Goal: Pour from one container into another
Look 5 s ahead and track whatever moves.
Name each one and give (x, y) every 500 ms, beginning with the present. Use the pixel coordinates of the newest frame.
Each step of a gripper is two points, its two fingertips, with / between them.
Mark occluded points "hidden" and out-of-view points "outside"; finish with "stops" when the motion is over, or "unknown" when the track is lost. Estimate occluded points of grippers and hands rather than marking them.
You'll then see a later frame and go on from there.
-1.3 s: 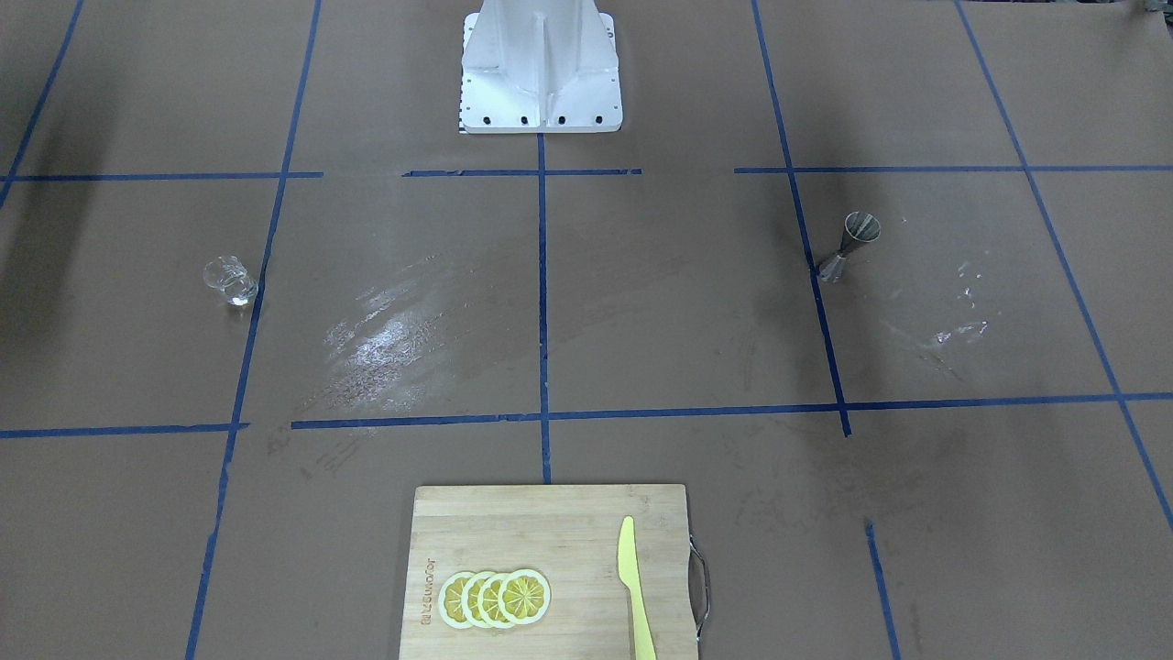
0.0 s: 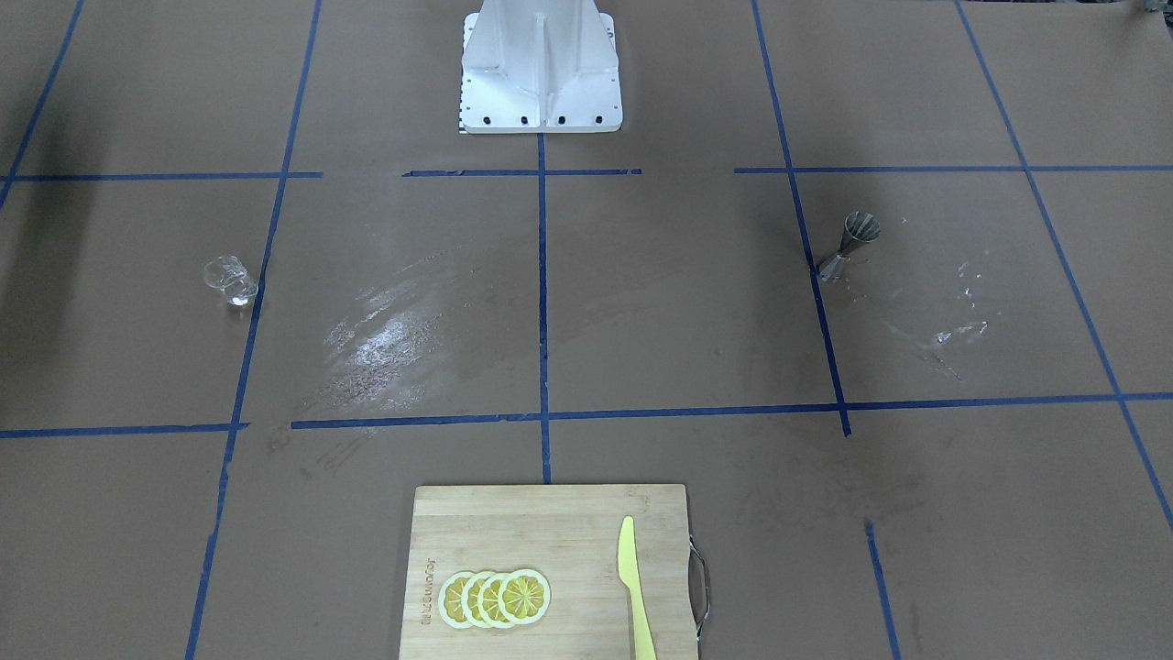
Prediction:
robot's left gripper: outside outside outside outside/(1089, 258) (1057, 274)/(978, 241) (979, 262)/(907, 239) (924, 241)/(856, 225) (903, 234)/(838, 222) (884, 245)/(822, 234) (867, 258)/(813, 249) (861, 263)/(821, 256)

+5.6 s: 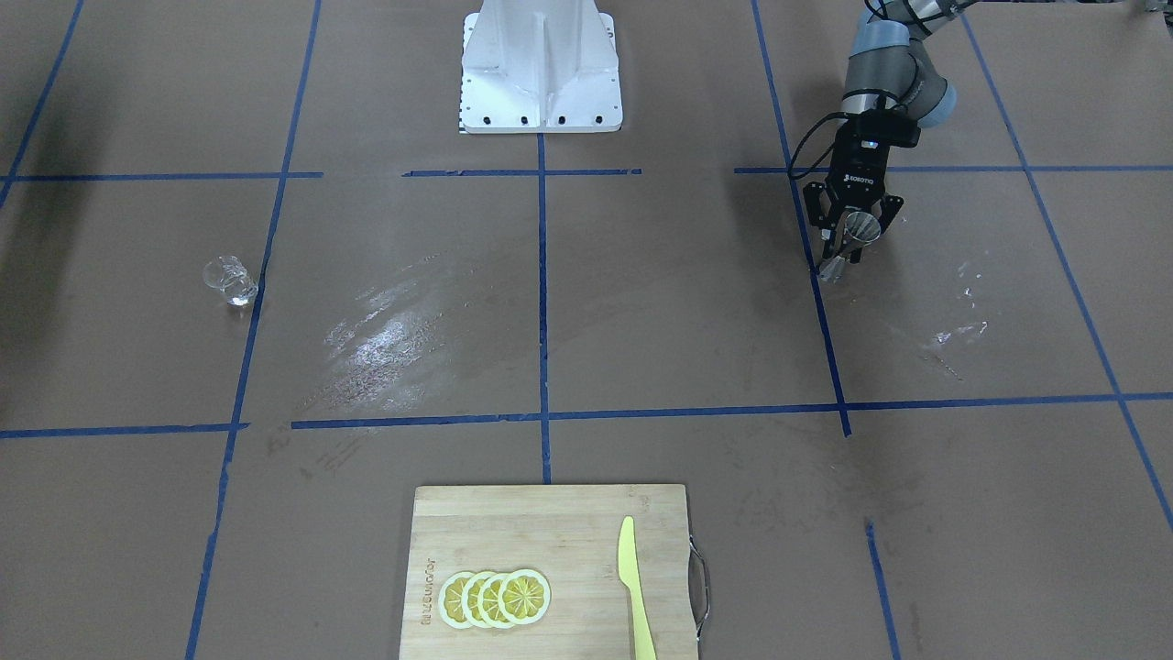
steel jigger: (847, 247) (847, 246) (823, 231) (795, 215) (766, 198) (665, 203) (583, 207) (558, 205) (532, 204) (547, 202) (550, 204)
robot's left gripper: (854, 264)/(828, 260) (848, 263)/(834, 260) (847, 251)/(833, 247) (815, 227)/(802, 221) (758, 218)/(748, 209) (653, 219)/(646, 208) (569, 232)/(563, 220) (533, 235)/(527, 223) (528, 225)/(524, 214) (543, 221)/(541, 208) (544, 226)/(542, 213)
robot's right gripper: outside outside outside outside outside outside outside (20, 260)/outside (123, 256)/(43, 267) (152, 231)/(75, 247) (206, 243)/(131, 251)

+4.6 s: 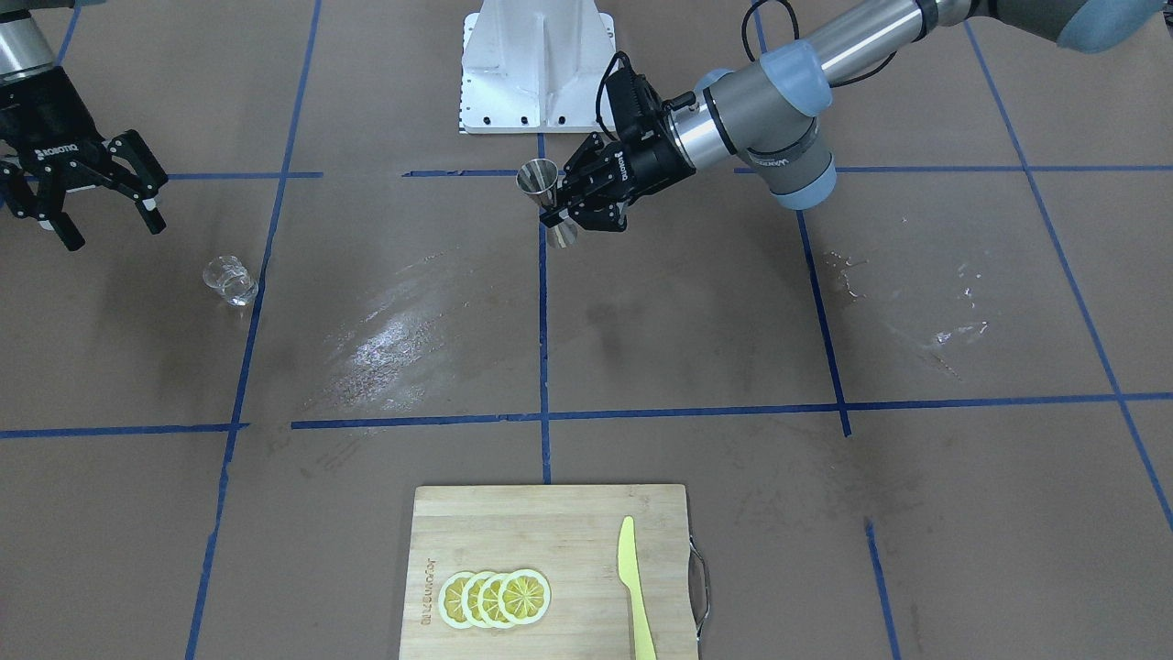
robot's right gripper: (159, 232)/(83, 247) (212, 243)/(137, 250) (228, 246)/(154, 249) (246, 259)/(175, 260) (247, 265)/(177, 266) (265, 276)/(198, 276) (262, 283)/(202, 283) (252, 289)/(205, 289) (247, 291)/(211, 291) (247, 281)/(209, 284) (238, 278)/(196, 282)

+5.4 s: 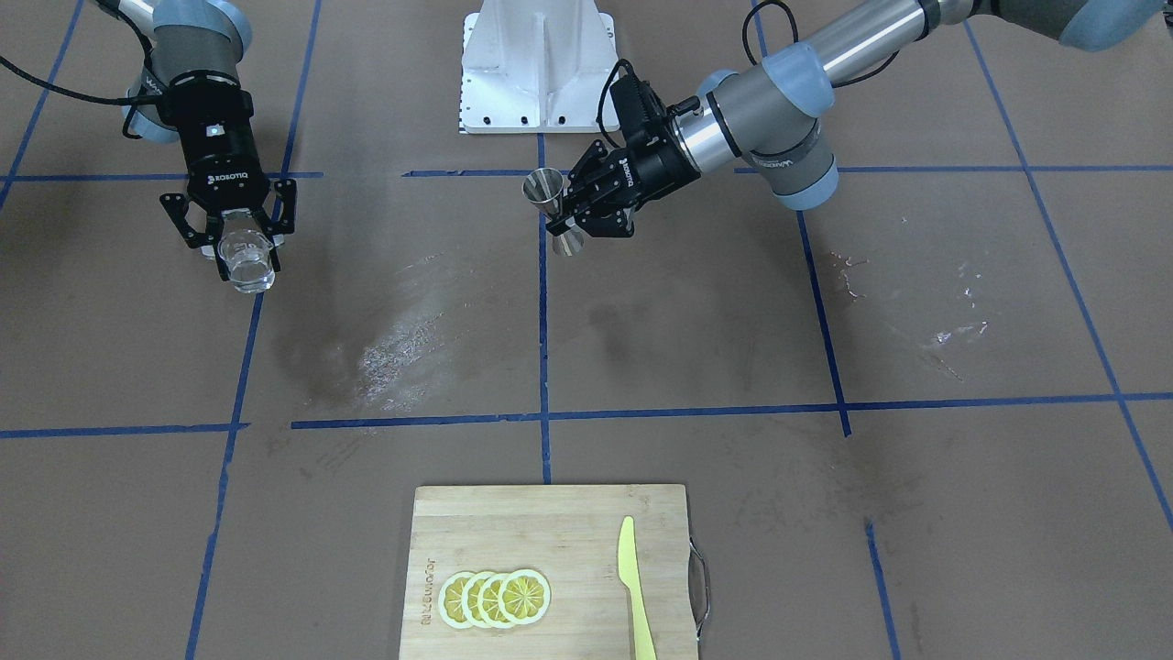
small clear glass cup: (246, 257) (332, 232) (407, 209) (455, 190) (481, 179) (489, 175) (495, 172) stops
robot's right gripper: (274, 270)/(230, 278) (348, 242)/(301, 247) (444, 217)/(401, 217) (485, 201)/(446, 198) (497, 202)/(461, 197) (498, 198)/(466, 189) (503, 191)/(476, 179) (501, 190)/(481, 173) (498, 189)/(482, 170) stops

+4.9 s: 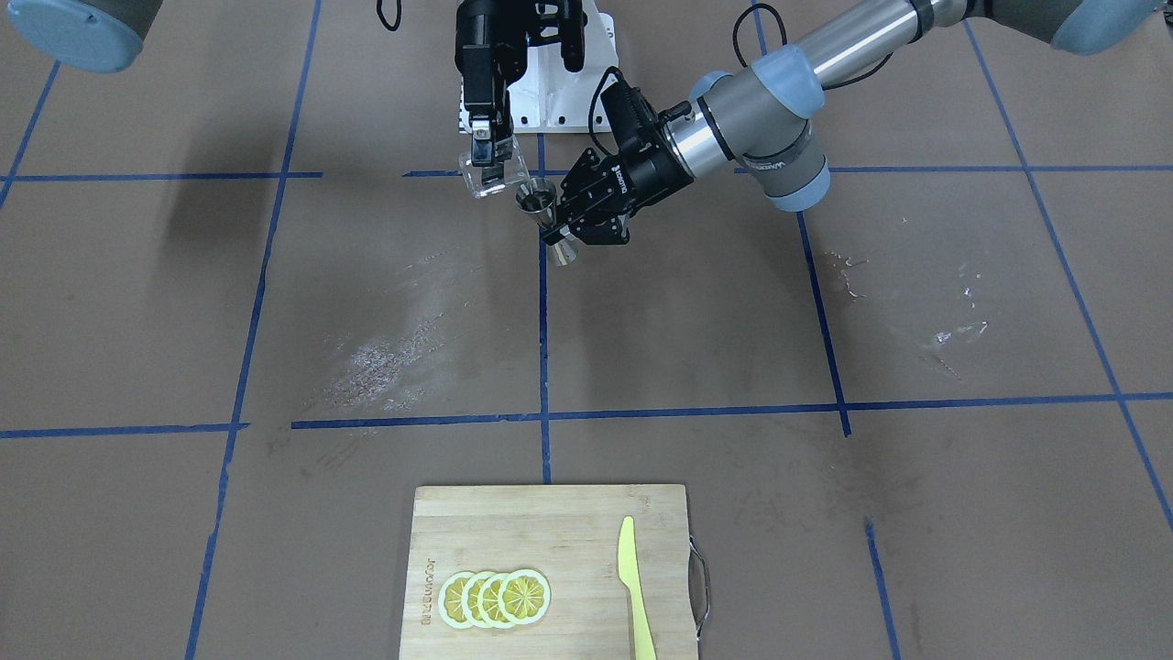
steel jigger: (548, 220) (548, 220) (548, 220) (548, 218) (549, 216) (557, 217) (608, 234) (681, 240) (787, 232) (893, 223) (908, 227)
small clear glass cup: (495, 169) (497, 165) (502, 159) (513, 145) (490, 161) (461, 182) (437, 204) (423, 216) stops
robot's left gripper: (545, 240)/(542, 228) (544, 240)/(541, 228) (544, 240)/(541, 228) (544, 239)/(541, 227) (545, 239)/(542, 227) (549, 238)/(545, 225) (579, 258)/(574, 245) (674, 265)/(667, 252) (792, 246)/(783, 233) (888, 242)/(875, 231) (905, 250)/(893, 239)
robot's right gripper: (492, 189)/(484, 168) (490, 187)/(485, 166) (498, 180)/(493, 157) (517, 168)/(499, 148) (507, 180)/(472, 171) (476, 203)/(436, 195) (447, 233)/(404, 227) stops

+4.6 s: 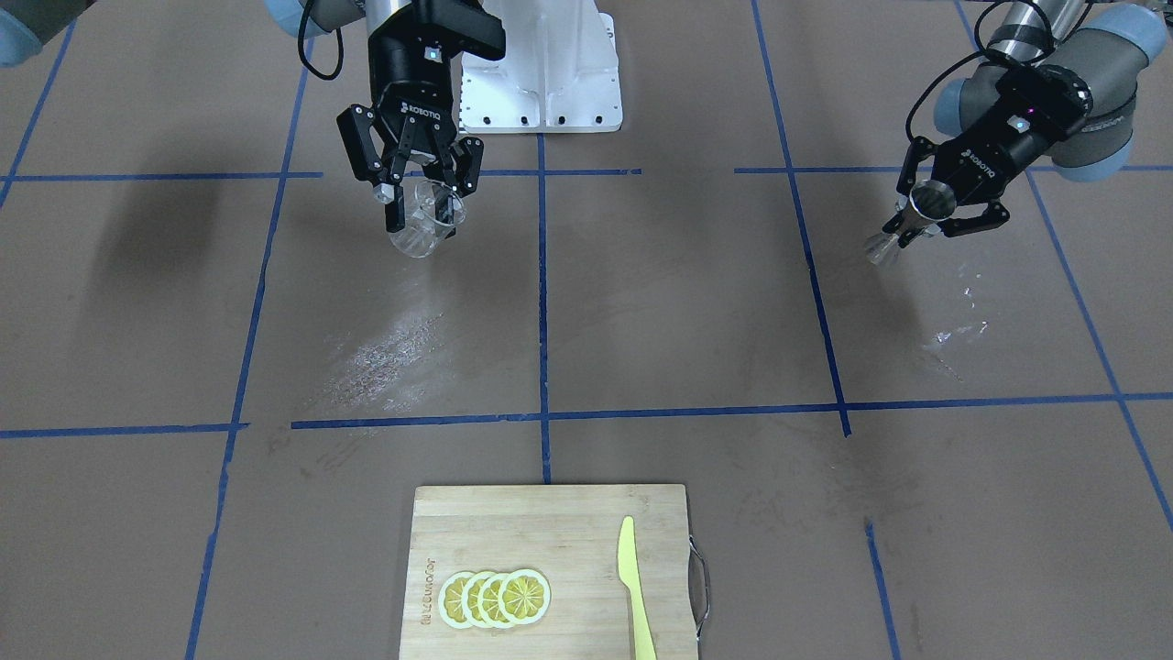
steel jigger: (911, 222) (907, 228) (903, 233) (899, 239) (889, 243) (879, 247) (865, 244) (859, 243) (852, 242) stops
robot's left gripper: (897, 244)/(884, 232) (903, 252)/(890, 241) (908, 260)/(893, 252) (894, 260)/(879, 255) (895, 267)/(881, 263) (881, 266)/(867, 262) (864, 261)/(851, 257) (854, 259)/(841, 255) (852, 259)/(839, 255) (844, 260)/(831, 256) (843, 261)/(829, 257)

